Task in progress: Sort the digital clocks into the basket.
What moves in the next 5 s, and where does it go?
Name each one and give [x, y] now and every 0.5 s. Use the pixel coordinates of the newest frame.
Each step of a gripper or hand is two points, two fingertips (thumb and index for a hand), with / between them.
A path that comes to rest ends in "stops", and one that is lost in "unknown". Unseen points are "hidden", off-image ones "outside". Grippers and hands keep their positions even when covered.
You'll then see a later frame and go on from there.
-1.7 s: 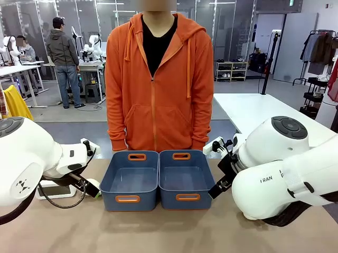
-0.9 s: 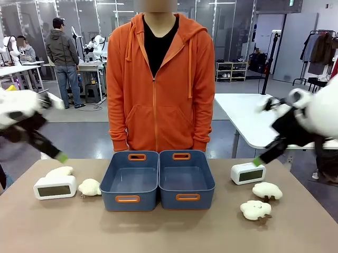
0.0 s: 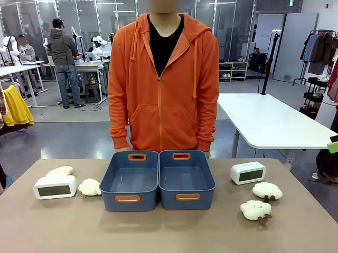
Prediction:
white cloud plush toy: [90, 188] [90, 188] [93, 188] [102, 166] [150, 172] [188, 178] [187, 182] stops
hand on the left: [130, 159]/[126, 165] [101, 159]/[96, 167] [102, 182]/[93, 191] [108, 161]/[99, 170] [152, 168]/[144, 178] [187, 170]/[181, 181] [186, 158]/[182, 165] [166, 156]/[163, 163] [142, 157]/[139, 163] [140, 157]/[136, 163] [146, 156]/[142, 162]
hand on the right: [199, 162]/[202, 168] [198, 161]/[201, 167] [194, 158]/[198, 163] [195, 158]/[199, 164] [203, 157]/[206, 162] [208, 156]/[211, 160] [202, 152]/[205, 156] [202, 151]/[205, 155] [203, 150]/[207, 155] [206, 154]/[209, 159] [209, 155]/[212, 161]
robot's right gripper: [330, 142]/[329, 148] [330, 143]/[327, 150] [331, 143]/[329, 150] [331, 143]/[329, 150] [331, 143]/[329, 150] [331, 144]/[329, 151] [309, 146]/[316, 162] [266, 146]/[276, 161] [245, 151]/[253, 166] [242, 157]/[250, 171] [245, 165]/[253, 178]

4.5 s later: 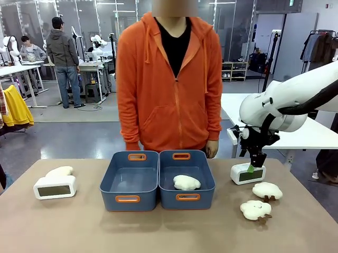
white digital clock: [248, 173] [248, 173] [247, 172] [249, 170] [246, 145] [197, 141] [146, 154] [135, 165] [132, 174] [130, 183] [130, 183]
white cloud plush toy: [267, 191] [267, 191] [267, 191] [267, 191] [267, 191] [267, 191] [267, 191] [246, 182] [219, 169] [192, 157] [184, 169]
hand on the left: [140, 157]/[136, 163] [146, 156]/[142, 162] [152, 154]/[148, 160] [141, 157]/[137, 163] [141, 157]/[137, 163] [143, 157]/[139, 162] [148, 154]/[144, 160] [149, 153]/[145, 159] stops
hand on the right: [206, 154]/[209, 159] [209, 155]/[212, 161] [211, 157]/[214, 163] [201, 158]/[204, 163] [200, 158]/[204, 163] [205, 155]/[207, 160] [240, 161]/[254, 167] [230, 162]/[246, 168] [208, 160]/[221, 166] [185, 158]/[196, 164] [178, 167]/[191, 173]
robot's right gripper: [242, 157]/[250, 171] [245, 165]/[253, 178] [247, 173]/[248, 177] [247, 169]/[250, 177] [247, 142]/[249, 150] [197, 140]/[197, 149] [140, 154]/[137, 164] [128, 170]/[124, 180] [130, 169]/[124, 186] [133, 165]/[126, 183] [130, 167]/[123, 185]

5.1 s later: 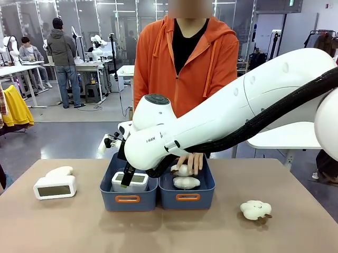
hand on the left: [151, 153]/[147, 159] [155, 152]/[152, 158] [148, 155]/[145, 161] [141, 158]/[137, 164] [142, 159]/[138, 164] [151, 154]/[148, 160] [157, 150]/[154, 157] [154, 149]/[150, 155] [144, 150]/[140, 156] [136, 150]/[132, 157] [119, 147]/[116, 153]
hand on the right: [178, 168]/[190, 173] [217, 143]/[221, 147] [212, 147]/[216, 150] [208, 151]/[211, 154] [206, 154]/[209, 157] [209, 156]/[212, 161] [213, 159]/[217, 164] [212, 160]/[216, 166] [204, 163]/[208, 168] [200, 163]/[203, 168] [198, 162]/[202, 168]
robot's left gripper: outside outside outside outside outside [20, 149]/[12, 137] [37, 171]/[40, 150] [49, 181]/[51, 165] [53, 189]/[56, 174] [58, 192]/[61, 176] [60, 192]/[60, 191]
robot's right gripper: [130, 167]/[123, 185] [132, 162]/[125, 180] [173, 143]/[161, 154] [248, 157]/[234, 164] [286, 158]/[268, 158] stops

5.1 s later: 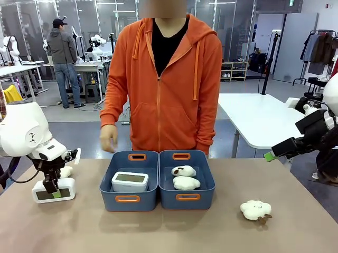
white digital clock: [54, 191] [53, 192] [53, 192] [53, 192] [53, 192] [65, 181] [79, 168] [93, 155] [119, 163] [127, 173] [125, 181]
white cloud plush toy: [60, 173] [60, 173] [87, 173] [132, 173] [177, 173] [186, 174] stops
hand on the left: [116, 146]/[113, 152] [89, 166]/[75, 171] [104, 174]/[90, 178] [144, 172]/[134, 178] [184, 169]/[178, 179] [174, 166]/[169, 175] [151, 163]/[146, 170] [128, 160]/[124, 166] [136, 155]/[132, 161] [139, 154]/[135, 161] [154, 154]/[151, 160]
hand on the right: [198, 162]/[201, 168] [198, 159]/[201, 165] [201, 157]/[205, 162] [207, 157]/[210, 161] [212, 156]/[215, 159] [209, 155]/[213, 159] [204, 153]/[208, 158] [199, 152]/[204, 157] [199, 152]/[204, 158] [203, 155]/[207, 160] [211, 158]/[216, 164]
robot's left gripper: [59, 194]/[60, 189] [58, 196]/[59, 188] [58, 196]/[60, 188] [58, 196]/[60, 188] [58, 196]/[60, 188] [58, 196]/[60, 188] [57, 168]/[57, 160] [98, 157]/[97, 149] [126, 163]/[122, 157] [135, 172]/[128, 163] [135, 170]/[126, 158]

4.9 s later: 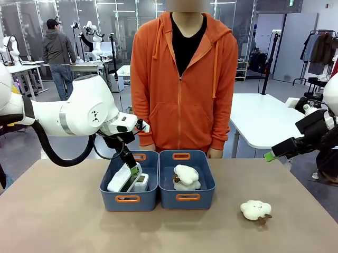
white digital clock: [125, 180] [127, 186] [129, 191] stops
white cloud plush toy: [256, 211] [256, 211] [255, 209] [247, 200] [231, 181] [198, 170] [183, 165] [184, 161] stops
hand on the left: [155, 154]/[151, 160] [153, 152]/[150, 159] [152, 151]/[148, 158] [150, 151]/[146, 157] [149, 152]/[145, 159] [147, 154]/[143, 160] [140, 157]/[136, 163] [132, 161]/[129, 166] [135, 161]/[131, 166] [143, 159]/[139, 164] [150, 156]/[146, 162]
hand on the right: [208, 157]/[212, 163] [225, 160]/[233, 167] [238, 166]/[249, 173] [235, 183]/[247, 189] [224, 176]/[236, 186] [192, 163]/[202, 172] [186, 156]/[195, 163] [219, 141]/[227, 145] [205, 150]/[208, 154] [209, 158]/[213, 162] [209, 161]/[213, 167]
robot's left gripper: [135, 170]/[126, 159] [134, 170]/[126, 158] [134, 170]/[126, 158] [122, 144]/[117, 137] [65, 125]/[61, 121] [37, 140]/[32, 133] stops

